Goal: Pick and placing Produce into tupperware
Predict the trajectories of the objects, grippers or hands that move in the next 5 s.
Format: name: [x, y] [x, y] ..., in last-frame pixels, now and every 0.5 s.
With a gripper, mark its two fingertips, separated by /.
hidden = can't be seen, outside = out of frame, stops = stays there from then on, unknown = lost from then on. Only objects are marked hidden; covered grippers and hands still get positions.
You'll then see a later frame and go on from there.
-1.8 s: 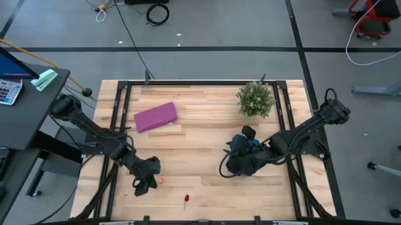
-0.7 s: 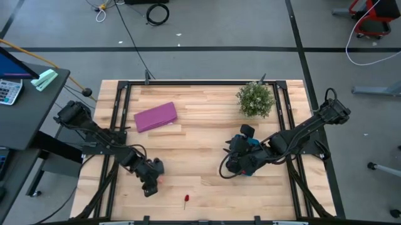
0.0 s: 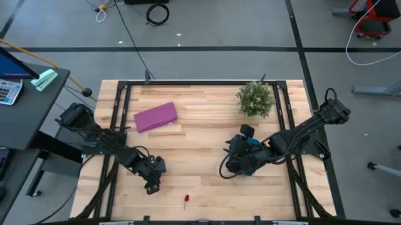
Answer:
small pink toy fruit: [160, 180] [162, 179] [174, 171] [212, 153] [238, 161] [238, 162] [235, 161] stops
robot's left gripper: [159, 178]/[159, 184] [160, 177]/[161, 182] [170, 173]/[170, 174] [215, 150]/[215, 151] [237, 160]/[237, 161] [235, 161]/[235, 165] [226, 156]/[227, 162] [185, 177]/[186, 181] [182, 189]/[184, 197] [187, 190]/[190, 200] [185, 192]/[188, 202]
robot's right gripper: [224, 149]/[226, 143] [224, 149]/[226, 143] [224, 140]/[227, 134] [226, 132]/[230, 126] [238, 121]/[241, 116] [242, 118]/[244, 115] [242, 117]/[245, 114] [242, 117]/[245, 114] [241, 118]/[243, 115] [240, 121]/[243, 118] [240, 128]/[242, 125]

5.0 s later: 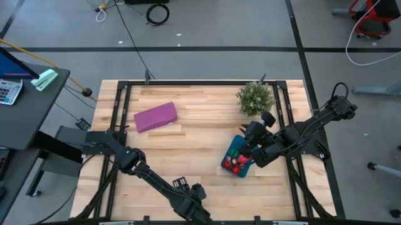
robot's left gripper: [185, 192]/[188, 202] [184, 191]/[188, 201] [180, 188]/[184, 197] [182, 189]/[186, 197] [180, 186]/[184, 194] [179, 185]/[184, 195] [180, 185]/[184, 196] [182, 189]/[187, 199] [177, 188]/[183, 199] [174, 192]/[179, 203] [175, 189]/[180, 199]

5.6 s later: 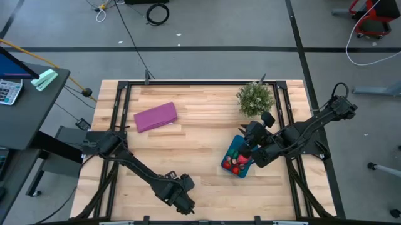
robot's left gripper: [181, 188]/[185, 196] [181, 188]/[185, 196] [182, 191]/[183, 193] [187, 190]/[187, 190] [216, 174]/[216, 174] [233, 155]/[233, 155] [233, 155]/[233, 157] [224, 150]/[226, 157] [172, 134]/[173, 140] [137, 108]/[140, 113] [171, 122]/[172, 127]
robot's right gripper: [239, 128]/[241, 125] [239, 128]/[241, 125] [239, 128]/[241, 125] [239, 128]/[241, 125] [239, 128]/[241, 125] [238, 128]/[241, 125] [238, 129]/[240, 126] [238, 129]/[240, 126] [241, 128]/[243, 125] [261, 109]/[264, 107] [266, 108]/[268, 105]

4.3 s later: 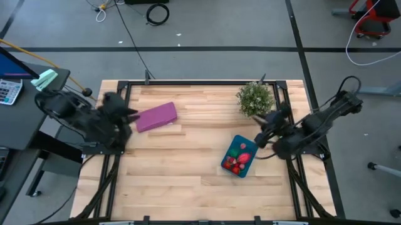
robot's left gripper: [139, 113]/[141, 117] [157, 121]/[159, 126] [177, 109]/[178, 115] [148, 101]/[149, 105] [151, 107]/[152, 112] [150, 104]/[151, 109] [151, 106]/[151, 111] [151, 107]/[152, 112] [151, 109]/[152, 114] [151, 126]/[150, 131] [137, 119]/[136, 123]
robot's right gripper: [252, 118]/[254, 115] [261, 114]/[264, 112] [266, 110]/[268, 108] [271, 103]/[274, 101] [266, 105]/[269, 103] [263, 108]/[266, 106] [263, 107]/[266, 105] [255, 115]/[257, 113] [248, 133]/[248, 129] [249, 155]/[247, 151] [252, 143]/[251, 138]

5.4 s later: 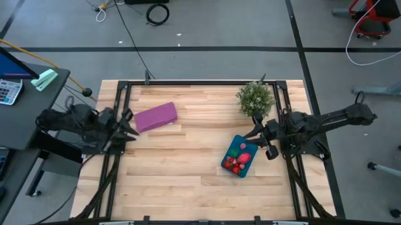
robot's left gripper: [139, 135]/[136, 139] [150, 142]/[148, 146] [151, 142]/[149, 146] [154, 145]/[152, 149] stops

